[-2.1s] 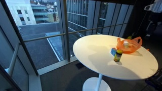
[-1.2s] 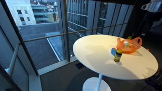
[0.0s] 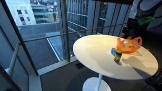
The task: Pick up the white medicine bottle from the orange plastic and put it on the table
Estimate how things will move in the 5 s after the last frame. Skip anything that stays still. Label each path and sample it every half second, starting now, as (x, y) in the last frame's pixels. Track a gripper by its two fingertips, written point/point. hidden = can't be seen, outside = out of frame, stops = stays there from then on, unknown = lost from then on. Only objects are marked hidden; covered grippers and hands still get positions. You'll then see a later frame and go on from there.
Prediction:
white medicine bottle: (126, 45) (126, 45) (126, 45) (126, 45) (126, 45) (126, 45) (126, 45) (126, 45) (126, 44) (125, 43) (125, 41)
gripper: (130, 35)/(124, 37) (129, 36)/(122, 38) (129, 36)/(122, 37) (130, 38)/(123, 39) (130, 40)/(123, 41) (130, 41)/(122, 41) (129, 41)/(122, 41) (128, 41)/(121, 41) (127, 42)/(121, 42) (126, 41)/(122, 41) (126, 38)/(123, 38)

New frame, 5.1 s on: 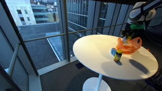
white medicine bottle: (125, 41) (124, 38) (122, 35) (121, 35) (120, 36) (117, 38) (112, 42) (107, 44) (105, 46) (105, 47) (105, 47)
gripper: (126, 38)/(123, 38) (126, 34)/(122, 34) (124, 31)/(120, 31) (120, 31)/(117, 31) (121, 31)/(117, 31) (118, 34)/(115, 34) (112, 37)/(109, 38) (108, 40)/(105, 40) (106, 42)/(103, 42) (106, 43)/(103, 43) (106, 43)/(103, 43)

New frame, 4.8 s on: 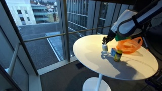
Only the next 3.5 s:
gripper: (106, 43)/(103, 44) (106, 43)/(103, 43) (106, 43)/(103, 44) (107, 43)/(102, 44) (108, 42)/(102, 43) (111, 41)/(105, 42) (116, 41)/(110, 42) (124, 39)/(117, 40)

